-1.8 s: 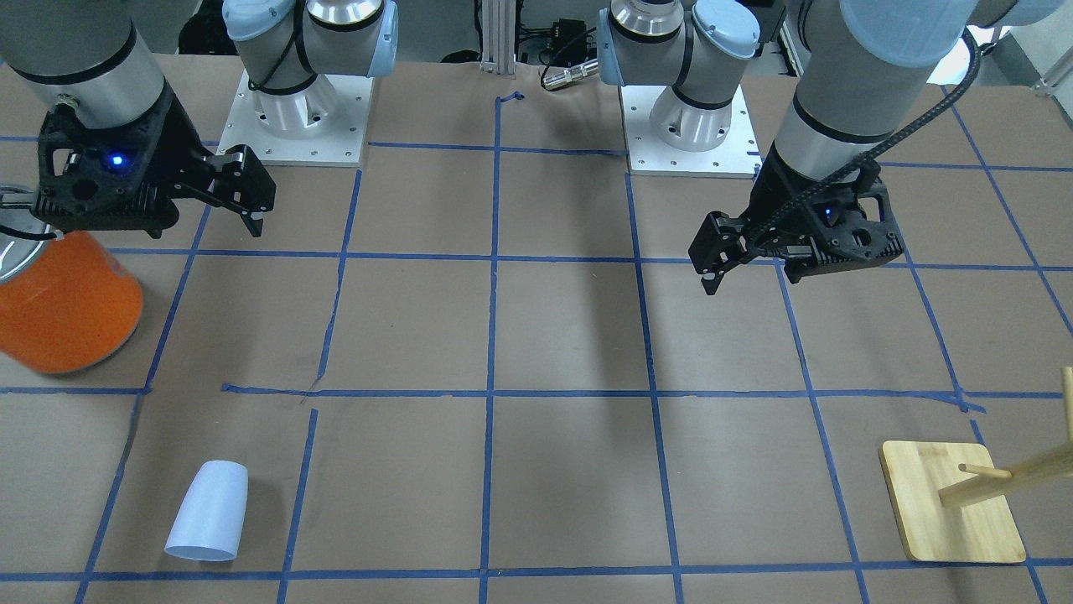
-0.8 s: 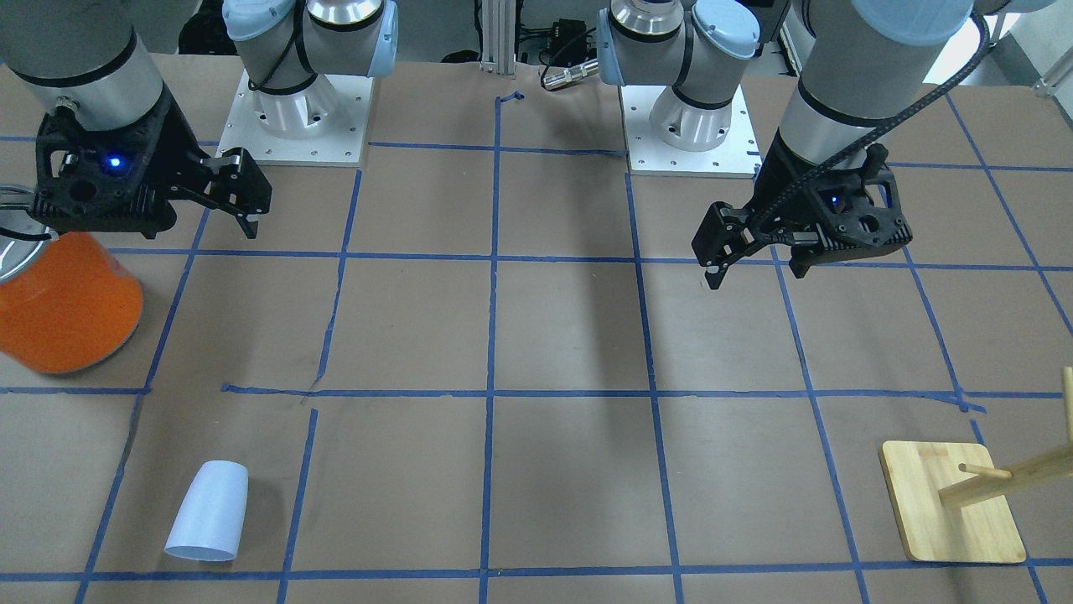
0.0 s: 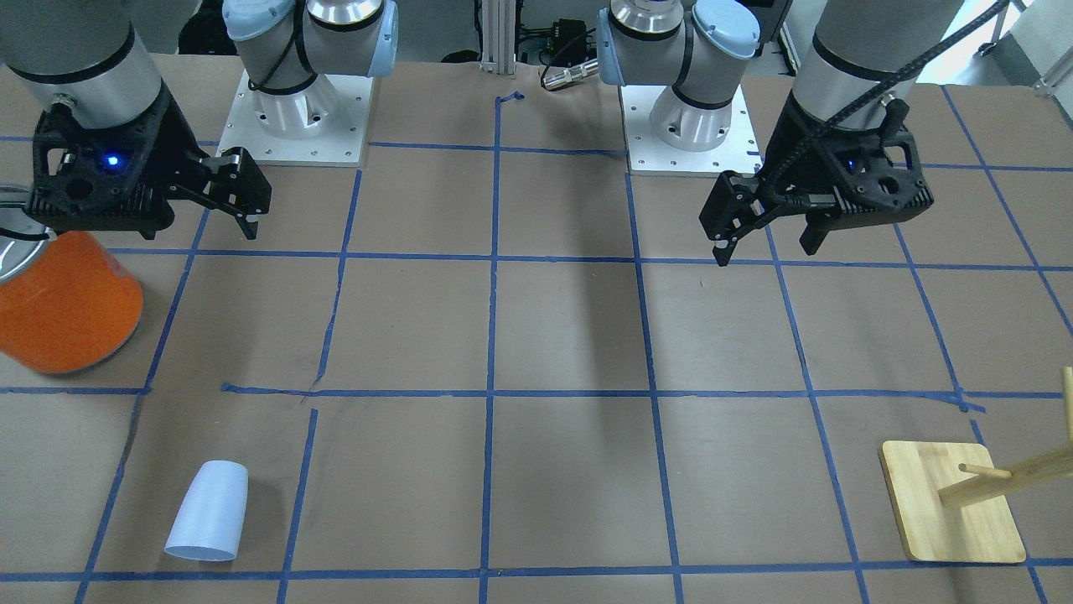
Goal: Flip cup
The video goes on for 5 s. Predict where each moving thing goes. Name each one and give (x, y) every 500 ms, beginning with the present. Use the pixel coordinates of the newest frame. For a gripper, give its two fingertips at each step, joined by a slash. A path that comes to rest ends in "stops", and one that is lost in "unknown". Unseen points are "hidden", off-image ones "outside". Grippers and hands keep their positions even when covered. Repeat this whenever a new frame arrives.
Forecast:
pale blue cup: (208, 512) (208, 512) (208, 512) (208, 512) (206, 512) (205, 512) (201, 520) (276, 512) (397, 494) (504, 476) (523, 460)
robot's left gripper: (804, 244)/(724, 254) (806, 226)/(726, 237) (804, 218)/(724, 228) stops
robot's right gripper: (250, 232)/(157, 232) (237, 251)/(144, 249) (225, 325)/(133, 323) (219, 417)/(134, 414) (228, 485)/(154, 481) (244, 515)/(175, 511) (235, 530)/(177, 528) (289, 525)/(224, 541) (433, 477)/(391, 525) (519, 456)/(516, 511) (556, 433)/(562, 484)

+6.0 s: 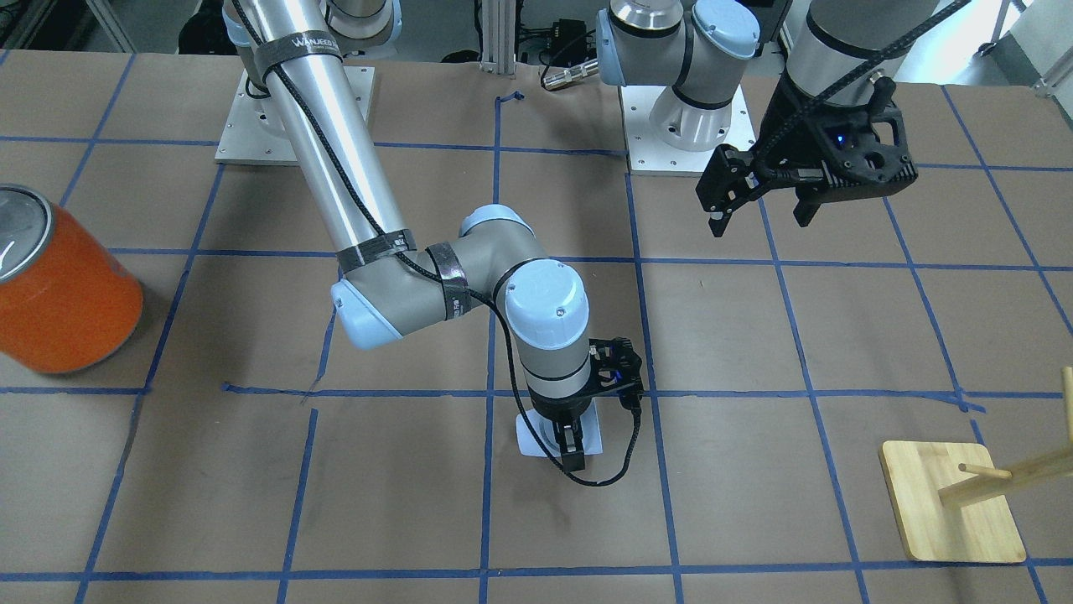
robot's left gripper: (795, 221)/(718, 230) (795, 221)/(718, 231) (795, 225)/(718, 235) (779, 248)/(710, 255) (720, 308)/(662, 304) (673, 364)/(623, 354) (650, 391)/(606, 382) (636, 406)/(597, 394) (626, 418)/(589, 407) (611, 417)/(577, 406) (597, 418)/(566, 406)
robot's right gripper: (565, 411)/(573, 458) (566, 402)/(576, 459) (571, 390)/(569, 449) (514, 358)/(473, 409) (377, 322)/(298, 347) (318, 271)/(228, 278) (294, 270)/(203, 267) (265, 265)/(176, 260) (274, 251)/(188, 249) (261, 240)/(172, 237) (260, 228)/(171, 224)

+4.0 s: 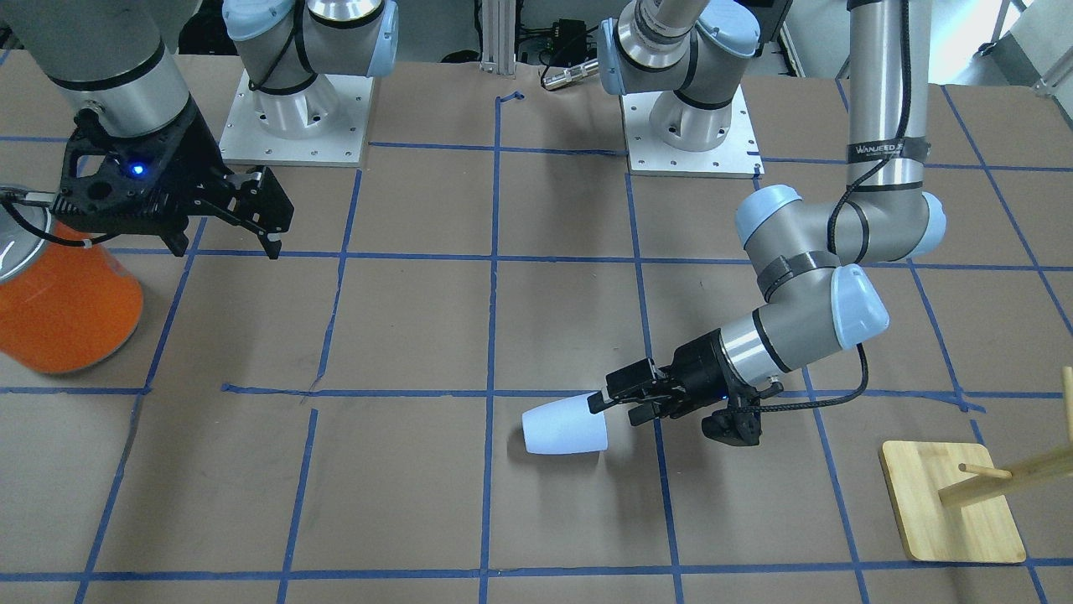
pale blue cup: (565, 424) (565, 424) (565, 425) (563, 426) (560, 427) (568, 432) (618, 441) (707, 452) (797, 463) (785, 470) (770, 476)
robot's left gripper: (626, 418)/(589, 407) (610, 417)/(576, 406) (596, 418)/(565, 406) (586, 424)/(557, 412) (577, 429)/(562, 422) (573, 428)/(569, 427) (598, 441)/(596, 441) (696, 453)/(693, 453) (771, 458)/(766, 458) (769, 476)/(765, 476) (767, 478)/(757, 478)
robot's right gripper: (274, 251)/(188, 249) (261, 239)/(171, 236) (261, 227)/(171, 223) (261, 222)/(171, 218) stops

